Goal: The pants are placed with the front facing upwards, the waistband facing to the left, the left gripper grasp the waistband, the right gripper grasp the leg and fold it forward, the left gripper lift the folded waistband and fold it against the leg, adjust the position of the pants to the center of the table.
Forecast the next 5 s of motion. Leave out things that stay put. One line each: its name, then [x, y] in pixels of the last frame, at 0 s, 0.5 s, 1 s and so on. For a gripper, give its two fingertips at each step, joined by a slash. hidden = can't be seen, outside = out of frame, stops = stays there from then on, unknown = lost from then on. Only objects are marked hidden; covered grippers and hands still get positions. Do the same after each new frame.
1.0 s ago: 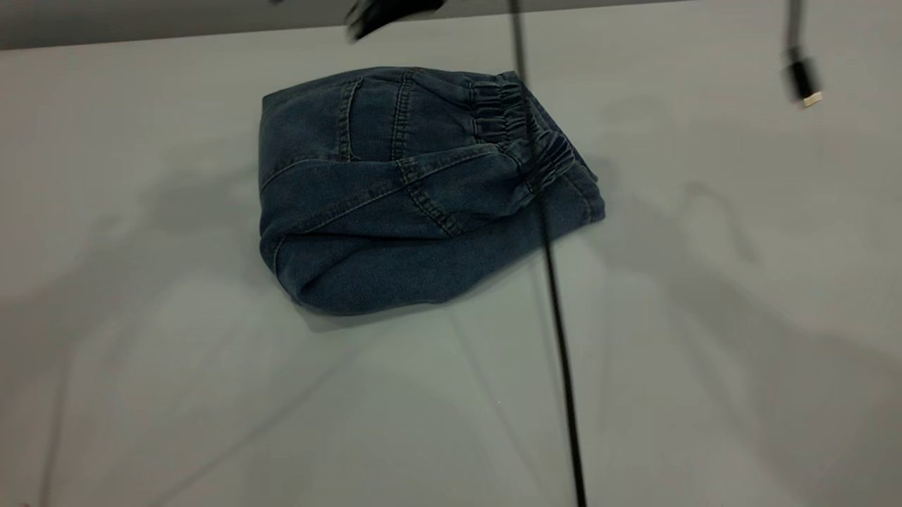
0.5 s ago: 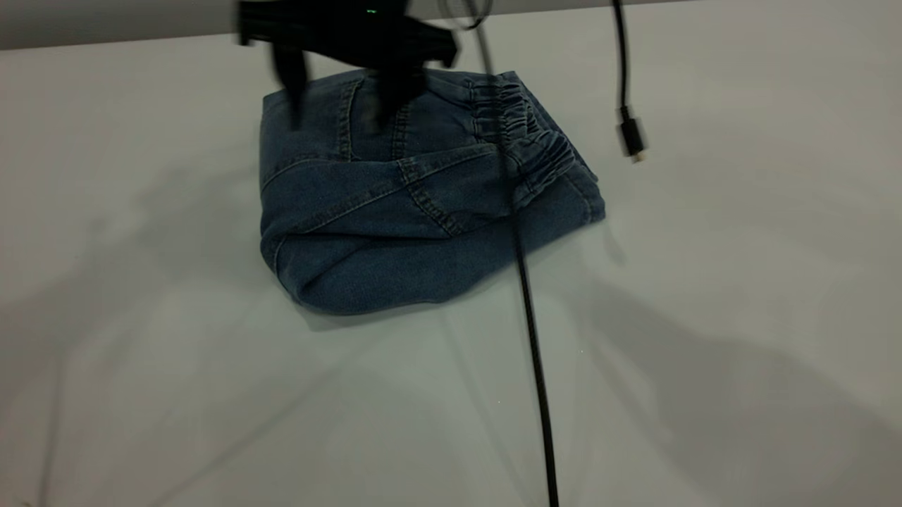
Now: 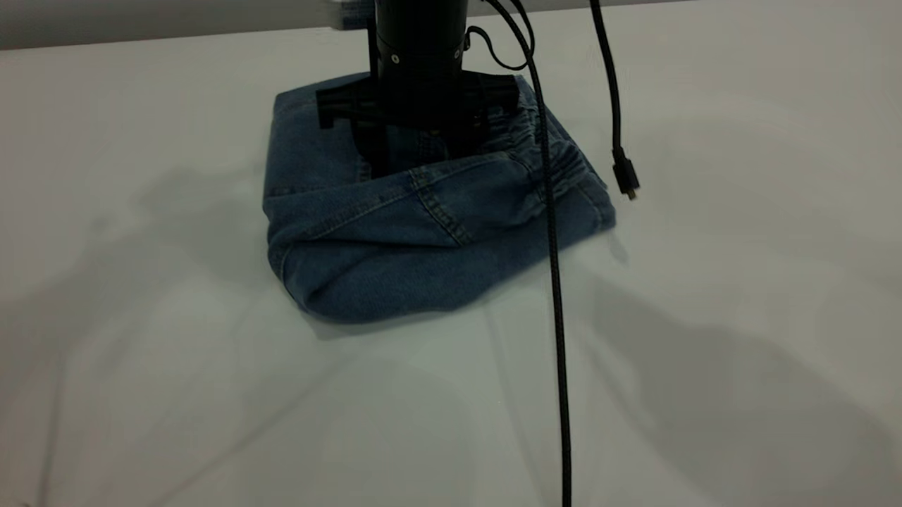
folded blue denim pants: [424, 197] [450, 212] [453, 216] stops
robot's right gripper: [398, 187]/[442, 181] [427, 200]/[472, 200] [432, 200]/[478, 203] outside outside outside outside outside outside outside outside

